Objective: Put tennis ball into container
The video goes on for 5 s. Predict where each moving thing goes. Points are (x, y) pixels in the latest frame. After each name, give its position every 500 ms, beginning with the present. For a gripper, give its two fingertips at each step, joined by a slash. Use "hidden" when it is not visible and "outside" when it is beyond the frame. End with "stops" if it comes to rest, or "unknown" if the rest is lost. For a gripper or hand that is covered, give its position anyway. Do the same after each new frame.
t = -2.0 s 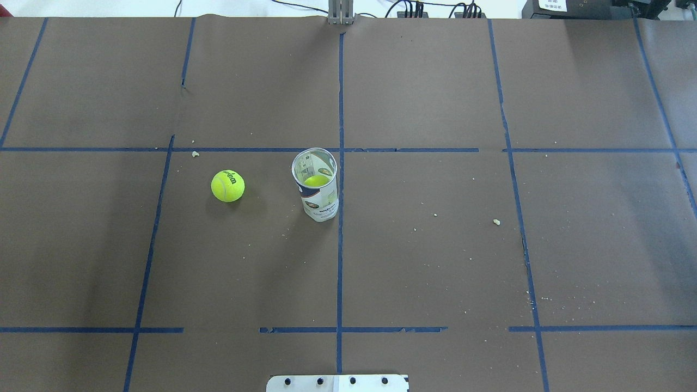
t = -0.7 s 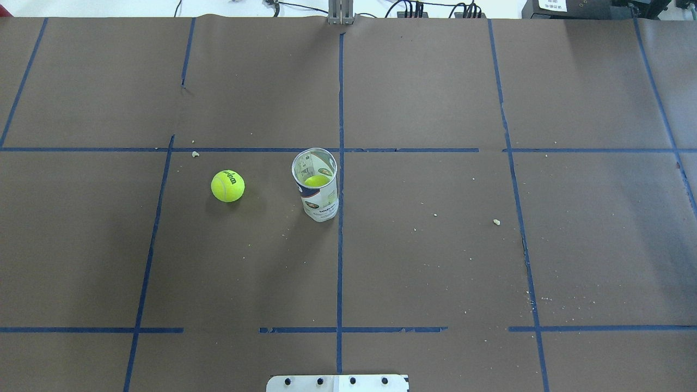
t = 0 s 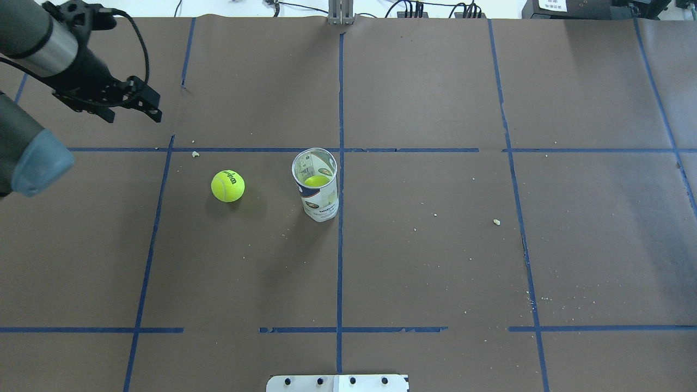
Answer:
yellow tennis ball: (228, 186) (228, 186) (228, 186) (228, 186) (228, 186) (227, 186) (206, 160) (229, 149) (261, 141) (287, 141) (303, 159)
robot's left gripper: (114, 119)/(157, 119) (191, 165)/(231, 166) (197, 175)/(237, 176) (202, 184)/(241, 186) (206, 187)/(244, 187) (208, 185)/(242, 186) (193, 162)/(222, 162) (171, 121)/(207, 119) (242, 128)/(278, 122) (287, 158)/(321, 151) (292, 167)/(326, 160)

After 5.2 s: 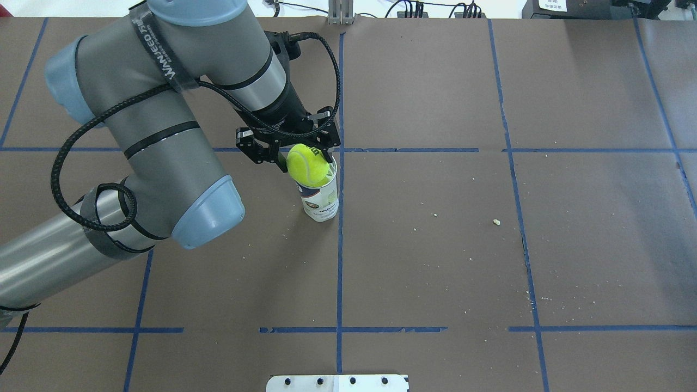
robot's left gripper: (287, 167)/(327, 159) (277, 167)/(328, 157) (206, 151)/(256, 140) (80, 127)/(128, 128) outside outside outside outside outside outside outside

